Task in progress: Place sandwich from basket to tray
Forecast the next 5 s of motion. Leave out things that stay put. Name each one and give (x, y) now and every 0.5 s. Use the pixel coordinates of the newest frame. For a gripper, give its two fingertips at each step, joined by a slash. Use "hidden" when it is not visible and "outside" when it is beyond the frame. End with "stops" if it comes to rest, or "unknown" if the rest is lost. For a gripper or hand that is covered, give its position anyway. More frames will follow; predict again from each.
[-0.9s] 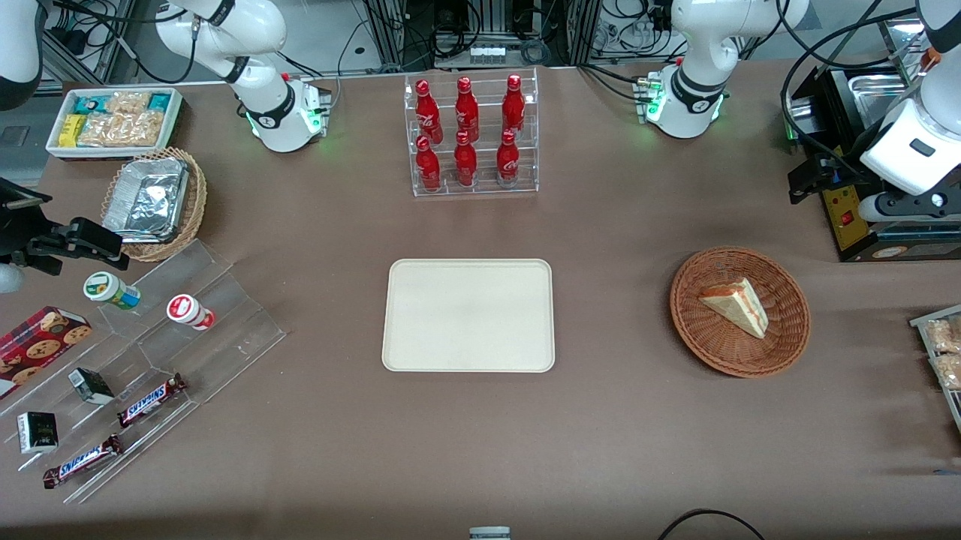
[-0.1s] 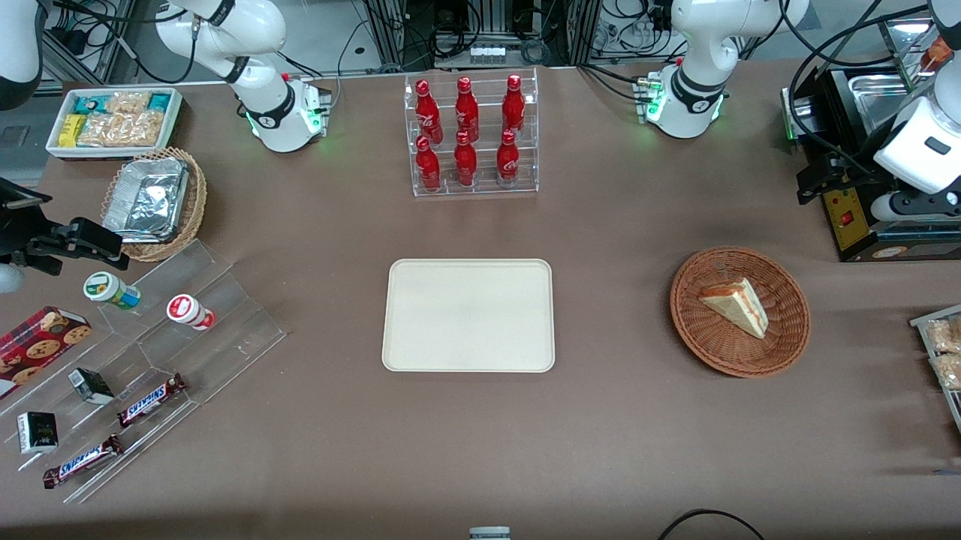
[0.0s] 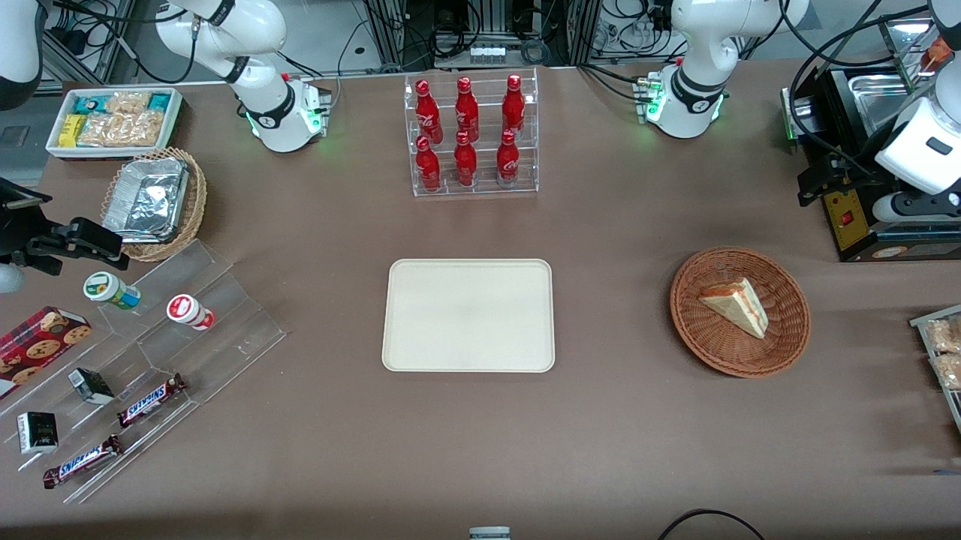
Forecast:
triangular sandwich: (737, 306) (737, 306) (737, 306) (737, 306) (737, 306) (737, 306) (738, 306) (743, 306) (674, 330) (572, 339) (520, 328)
gripper: (804, 201)/(866, 197) (805, 244)/(860, 233) (794, 299)/(835, 274) (777, 324)/(797, 288) (754, 329)/(767, 293) (737, 323)/(750, 288) (726, 314)/(735, 294) (736, 309)/(745, 292) (660, 333)/(676, 319) (557, 332)/(577, 325) (511, 320)/(531, 317)

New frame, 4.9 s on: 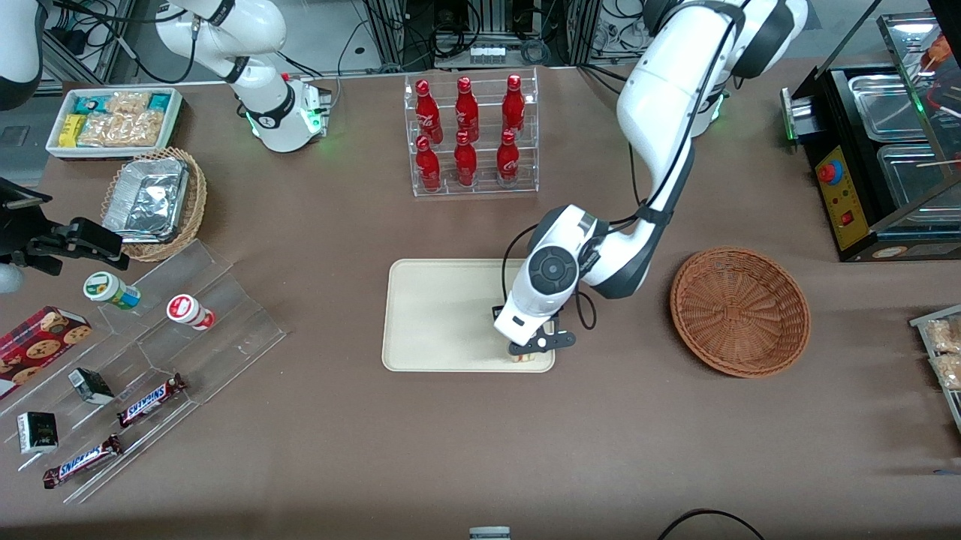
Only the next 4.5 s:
gripper: (513, 321)/(532, 317) (507, 319)/(528, 316) (501, 320)/(531, 317) (506, 321)/(546, 315) (626, 322)/(672, 306) (710, 284)/(760, 271) (761, 229)/(818, 217) (778, 200)/(840, 194) stops

